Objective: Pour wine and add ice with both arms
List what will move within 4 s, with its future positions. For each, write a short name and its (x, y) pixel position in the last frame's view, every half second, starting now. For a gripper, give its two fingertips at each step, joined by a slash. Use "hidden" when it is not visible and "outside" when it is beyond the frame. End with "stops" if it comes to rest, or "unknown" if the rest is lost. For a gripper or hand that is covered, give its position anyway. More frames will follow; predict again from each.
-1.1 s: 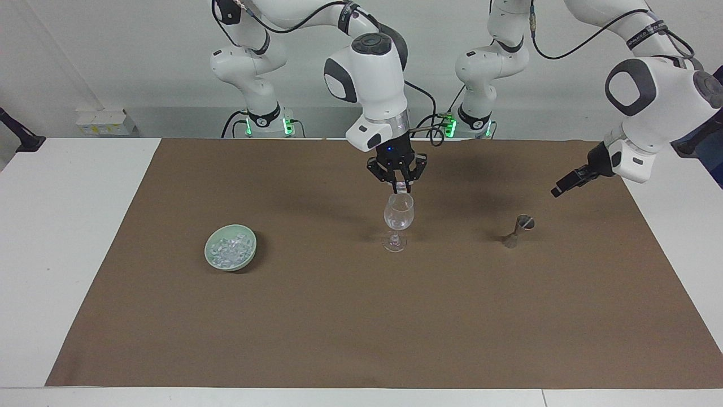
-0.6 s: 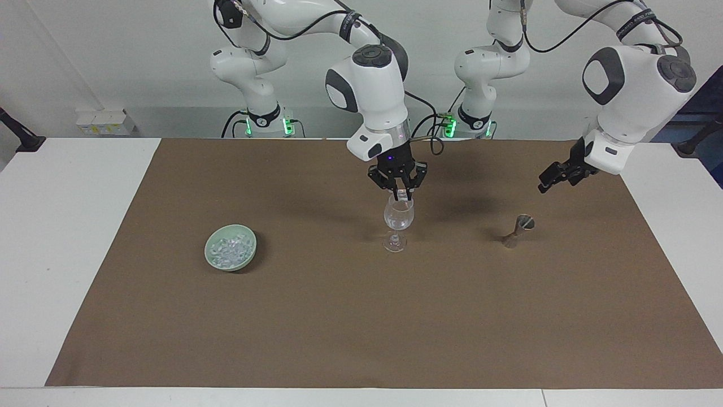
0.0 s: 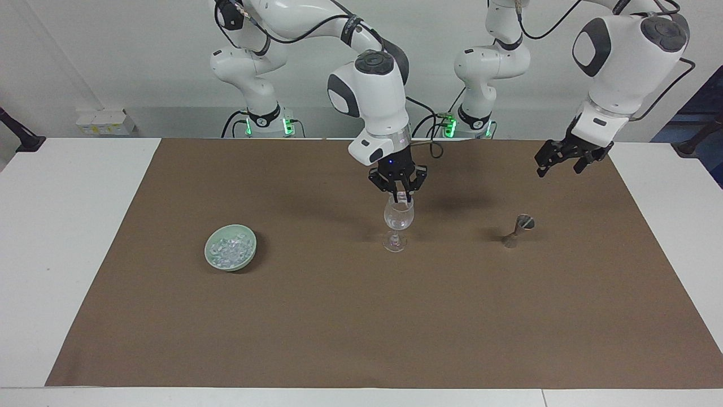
clear ice cube: (402, 198) (402, 199) (398, 222) stops
robot's left gripper: (542, 173)/(576, 170) (546, 152)/(583, 151) (549, 147)/(587, 147) (543, 148)/(582, 149) (547, 153)/(585, 153) (552, 148)/(591, 148) stops
robot's right gripper: (398, 201)/(408, 201) (396, 201)/(410, 201) (396, 201)/(411, 201) (382, 191)/(414, 190) (334, 175)/(370, 178) (268, 162)/(305, 167) (221, 156)/(259, 161) (194, 156)/(233, 162) (191, 150)/(231, 156)

